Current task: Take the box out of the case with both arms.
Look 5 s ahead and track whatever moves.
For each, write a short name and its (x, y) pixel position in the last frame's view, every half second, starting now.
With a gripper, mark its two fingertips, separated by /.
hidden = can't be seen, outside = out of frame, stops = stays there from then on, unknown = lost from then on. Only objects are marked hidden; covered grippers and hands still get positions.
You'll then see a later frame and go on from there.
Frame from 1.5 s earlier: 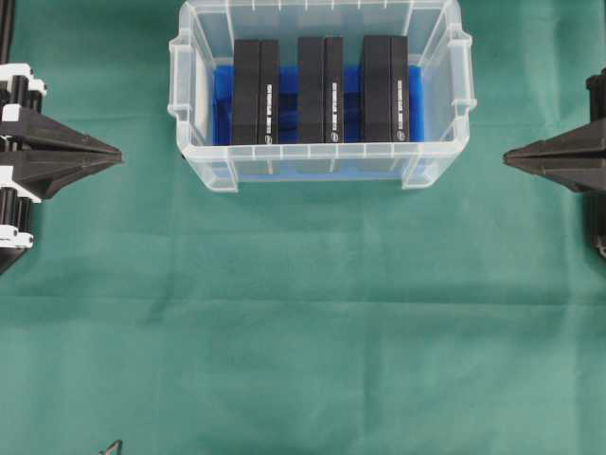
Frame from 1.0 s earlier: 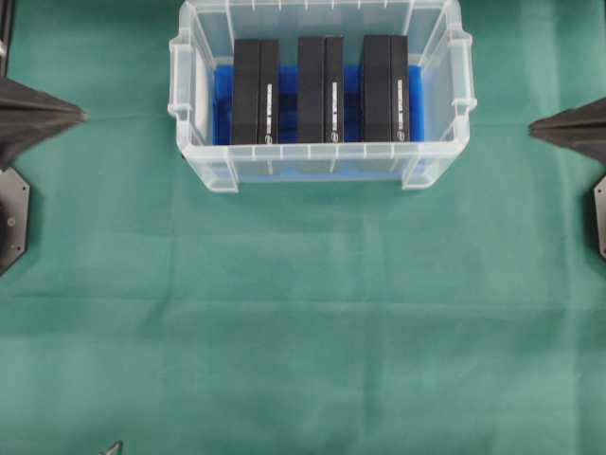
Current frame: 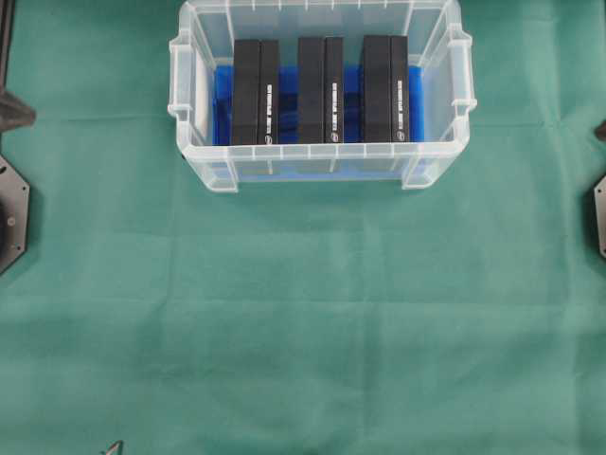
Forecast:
left gripper: (35, 113)/(35, 120) outside outside outside outside outside (0, 78)/(9, 78) (0, 78)/(12, 78) (1, 75)/(31, 73) (19, 69)/(85, 66) (103, 59)/(166, 60)
right gripper: (595, 129)/(595, 136) outside outside outside outside outside outside outside outside (533, 55)/(588, 52) (428, 54)/(490, 44)

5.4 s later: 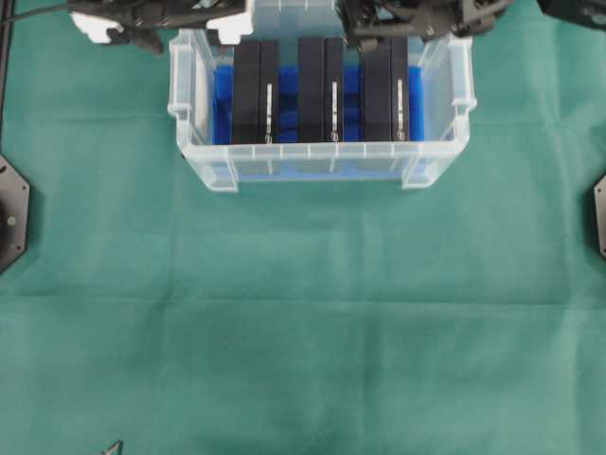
left gripper: (157, 51)/(221, 52) (189, 50)/(251, 53) (214, 49)/(275, 54) (216, 50)/(277, 56) (218, 52)/(278, 58) (219, 53)/(280, 59) (221, 53)/(281, 60) (223, 54)/(283, 61) (223, 63)/(282, 69) (223, 71)/(280, 77) (224, 79)/(280, 84)
right gripper: (364, 50)/(425, 41) (358, 51)/(421, 41) (353, 51)/(418, 41) (354, 52)/(419, 41) (355, 52)/(419, 42) (355, 52)/(419, 42) (354, 53)/(419, 42) (354, 53)/(418, 43) (355, 63)/(418, 54) (355, 73)/(417, 65) (356, 82)/(416, 75)

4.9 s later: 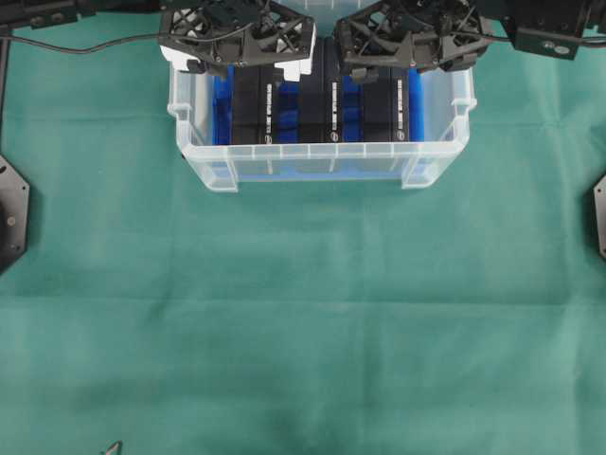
black box: (256, 105) (256, 105) (255, 105) (254, 106) (253, 106) (253, 100) (253, 90) (253, 79) (256, 47) (249, 27) (248, 27)
black box: (384, 102) (384, 102) (385, 102) (386, 102) (388, 102) (389, 96) (389, 85) (390, 73) (404, 38) (420, 13) (420, 13)
left gripper: (223, 78)/(279, 83) (226, 83)/(281, 87) (227, 87)/(282, 90) (228, 88)/(279, 90) (229, 89)/(277, 91) (228, 80)/(277, 83) (227, 66)/(280, 69) (226, 50)/(282, 54) (225, 0)/(288, 2) outside outside
right gripper: (356, 81)/(417, 74) (354, 89)/(415, 81) (353, 96)/(414, 87) (356, 96)/(413, 88) (359, 97)/(412, 89) (361, 86)/(413, 80) (361, 68)/(415, 62) (361, 50)/(417, 45) (367, 0)/(437, 0) outside outside

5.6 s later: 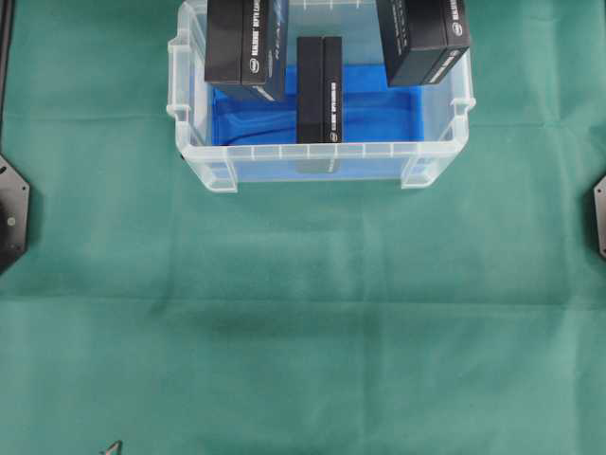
black box: (247, 27) (249, 31) (250, 36) (251, 108) (249, 222) (249, 290) (246, 302) (243, 302) (242, 302) (242, 302) (234, 298)
black box: (420, 13) (420, 15) (419, 17) (420, 75) (424, 170) (428, 254) (436, 263) stops
left gripper: outside outside outside outside (214, 216)/(285, 224) (213, 271)/(286, 274) (210, 285)/(283, 286) (207, 287)/(279, 289) (206, 287)/(278, 289) (206, 287)/(278, 289) (199, 286)/(268, 287)
right gripper: outside outside outside outside (381, 191)/(461, 185) (385, 269)/(467, 261) (393, 279)/(475, 270) stops

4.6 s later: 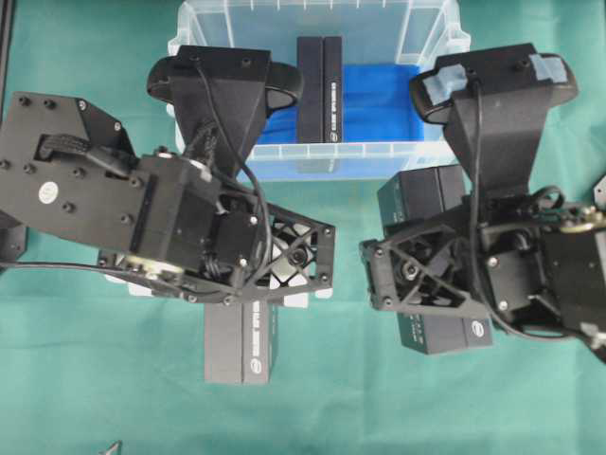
black box: (436, 260) (436, 259) (413, 276) (402, 285) (393, 287) (385, 288) (380, 287) stops
left gripper: (206, 287)/(278, 289) (198, 285)/(266, 286) (206, 294)/(268, 293) (209, 300)/(266, 297) (215, 305)/(271, 302) (216, 309)/(275, 306) (214, 308)/(279, 307) (213, 308)/(280, 307) (207, 305)/(275, 304) (161, 269)/(245, 271) (157, 258)/(243, 260)
right gripper: (393, 277)/(475, 267) (396, 276)/(475, 267) (379, 289)/(446, 282) (371, 294)/(430, 288) (365, 295)/(420, 290) (354, 297)/(417, 291) (349, 296)/(417, 289) (349, 296)/(417, 289) (360, 287)/(428, 280) (375, 250)/(458, 244) (381, 242)/(466, 237)

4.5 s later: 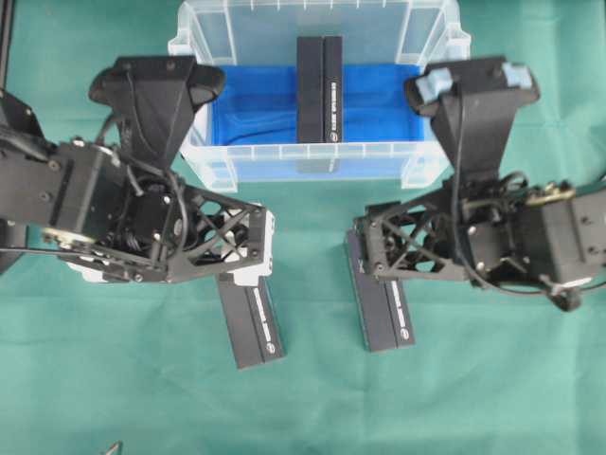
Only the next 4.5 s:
left gripper: (161, 269)/(245, 271) (157, 258)/(243, 260) (152, 247)/(240, 250) (68, 250)/(149, 252) (4, 249)/(75, 250) (1, 235)/(62, 235) (0, 181)/(67, 180) (19, 101)/(85, 101) (27, 84)/(92, 83) (28, 84)/(94, 83)
right gripper: (375, 250)/(458, 245) (381, 242)/(466, 237) (388, 234)/(474, 229) (465, 223)/(544, 218) (525, 210)/(599, 204) (532, 194)/(604, 188) (544, 136)/(604, 129) (555, 58)/(604, 51) (549, 48)/(604, 43) (546, 48)/(604, 43)

